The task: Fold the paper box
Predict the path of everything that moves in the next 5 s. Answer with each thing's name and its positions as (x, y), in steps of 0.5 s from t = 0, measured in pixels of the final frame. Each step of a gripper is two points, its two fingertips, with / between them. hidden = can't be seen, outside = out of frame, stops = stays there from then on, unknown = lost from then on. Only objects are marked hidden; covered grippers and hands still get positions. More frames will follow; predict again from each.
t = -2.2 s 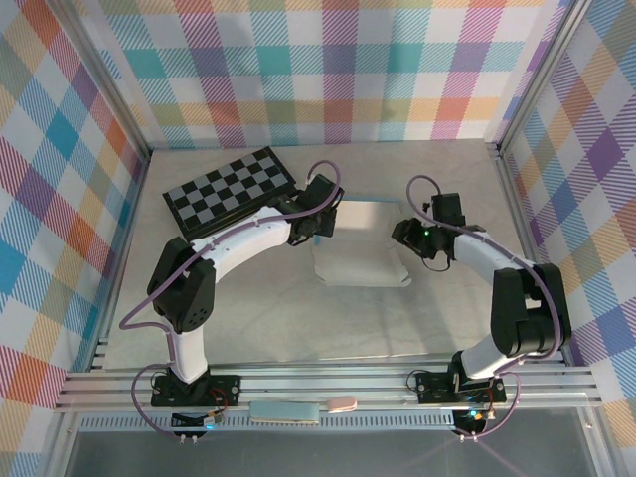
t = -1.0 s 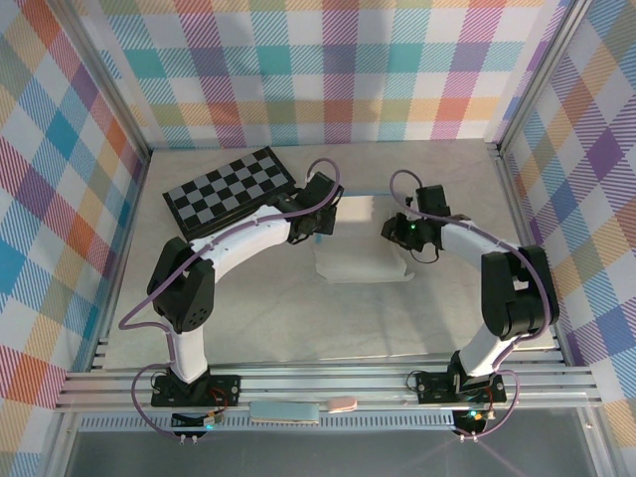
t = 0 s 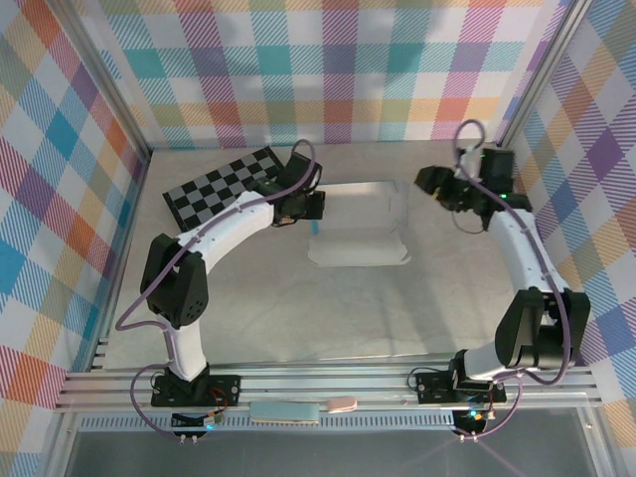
blue and white paper box: (359, 224) (356, 210) (352, 196) (351, 196) stops
robot's left gripper: (313, 207)/(314, 207) (308, 189)/(309, 189) (314, 194)/(314, 194) stops
robot's right gripper: (414, 180)/(425, 189) (420, 167)/(423, 176) (399, 166)/(402, 171) (394, 173)/(396, 176) (401, 165)/(405, 168) (403, 162)/(407, 166) (390, 166)/(394, 169) (380, 171)/(387, 172) stops

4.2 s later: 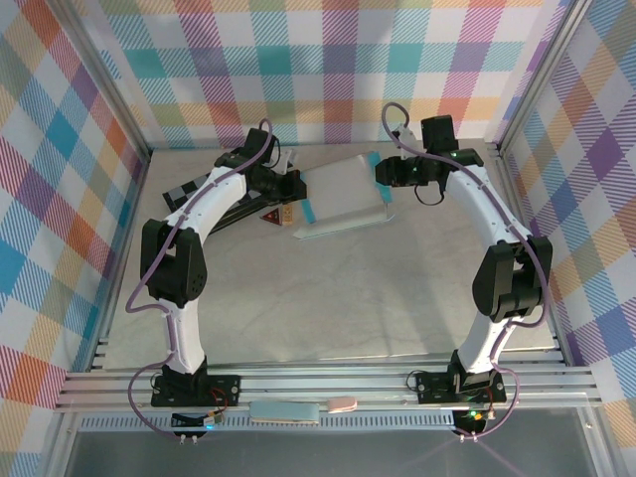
blue and white paper box: (344, 196) (346, 196) (348, 197) (352, 203) (357, 223) (359, 247) (356, 252) (353, 258) stops
robot's left gripper: (307, 198)/(308, 198) (309, 197)/(309, 197) (310, 197)/(311, 197) (312, 202)/(312, 202) (322, 231)/(322, 231) (319, 255)/(319, 255) (318, 255)/(318, 255) (316, 253)/(317, 253) (315, 251)/(316, 251) (313, 253)/(314, 253) (316, 248)/(316, 247)
robot's right gripper: (374, 176)/(381, 176) (378, 176)/(382, 176) (377, 176)/(383, 176) (381, 185)/(382, 185) (390, 214)/(390, 214) (385, 245)/(385, 245) (381, 251)/(388, 251) (386, 253)/(386, 253) (389, 247)/(389, 247) (384, 249)/(384, 249) (382, 246)/(390, 246)

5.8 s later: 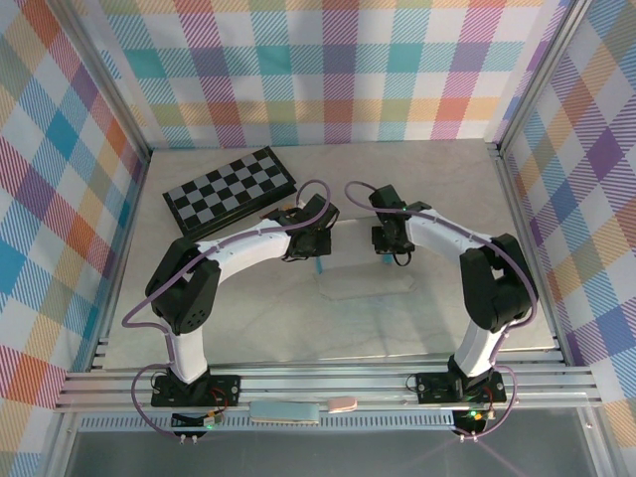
robot's left gripper: (317, 246)/(318, 246) (318, 247)/(318, 247) (318, 246)/(319, 246) (318, 247)/(318, 247) (318, 249)/(318, 249) (317, 249)/(317, 249) (316, 249)/(317, 249) (316, 249)/(317, 249) (312, 252)/(318, 252) (314, 251)/(315, 251) (306, 253)/(307, 253)

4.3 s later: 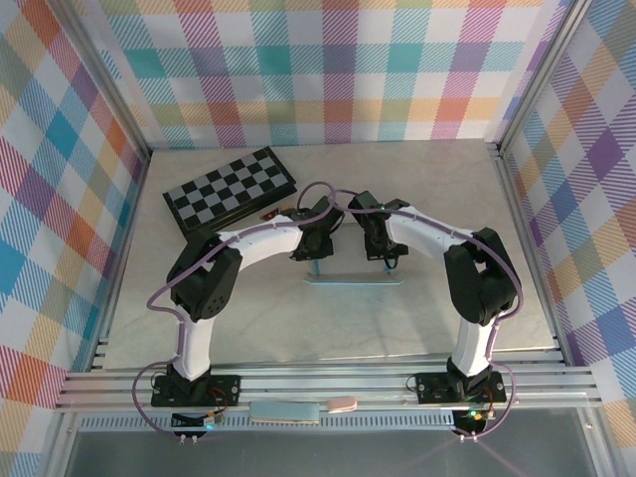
blue and white paper box: (353, 255) (349, 262) (346, 268) (347, 266) (348, 263) (349, 263) (350, 264) (349, 264) (348, 264) (351, 251) (357, 230)
robot's left gripper: (313, 252)/(317, 252) (308, 253)/(309, 253) (304, 253)/(308, 253) (305, 245)/(315, 243) (311, 245)/(314, 244) (306, 246)/(314, 246) (310, 252)/(319, 251) (311, 252)/(312, 252) (308, 252)/(309, 252) (300, 243)/(318, 242) (288, 216)/(306, 211)

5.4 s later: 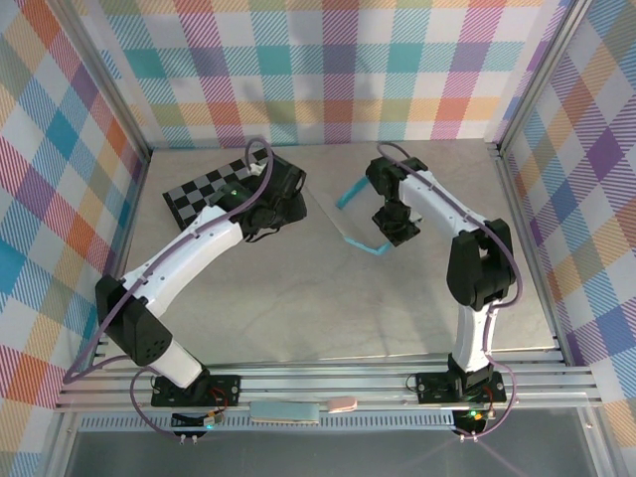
blue and white paper box: (362, 213) (374, 228) (376, 236) (376, 236) (376, 236) (371, 237) (371, 229) (376, 224) (380, 228) stops
robot's left gripper: (277, 212)/(296, 207) (272, 212)/(290, 207) (277, 215)/(295, 210) (307, 211)/(322, 208) (311, 211)/(321, 209) (307, 221)/(317, 219) (304, 222)/(313, 220) (297, 226)/(308, 223) (296, 236)/(306, 234) (296, 238)/(307, 236) (312, 217)/(326, 216)
robot's right gripper: (394, 242)/(394, 242) (381, 268)/(381, 268) (378, 257)/(380, 276) (379, 185)/(396, 205) (345, 205)/(362, 213) (348, 206)/(351, 207) (364, 191)/(364, 191) (392, 168)/(392, 168) (390, 188)/(390, 189) (390, 182)/(390, 194) (423, 141)/(442, 160)

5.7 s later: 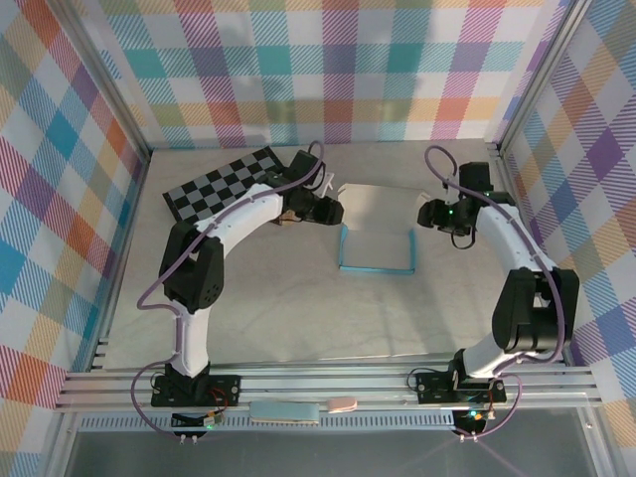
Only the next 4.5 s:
blue and white paper box: (380, 229) (380, 229) (379, 227) (377, 224) (371, 218) (361, 211) (356, 211) (356, 214) (357, 219) (362, 224)
robot's left gripper: (325, 216)/(338, 218) (333, 202)/(344, 204) (340, 204)/(345, 205) (342, 203)/(342, 203) (338, 196)/(338, 196) (329, 184)/(330, 184) (323, 193)/(323, 193) (324, 195)/(324, 195) (322, 201)/(322, 201) (324, 207)/(325, 207)
robot's right gripper: (423, 220)/(441, 224) (420, 206)/(435, 208) (416, 208)/(425, 208) (416, 209)/(416, 209) (409, 203)/(409, 203) (397, 196)/(397, 196) (389, 197)/(389, 197) (390, 200)/(390, 200) (389, 206)/(389, 206) (391, 216)/(391, 216)

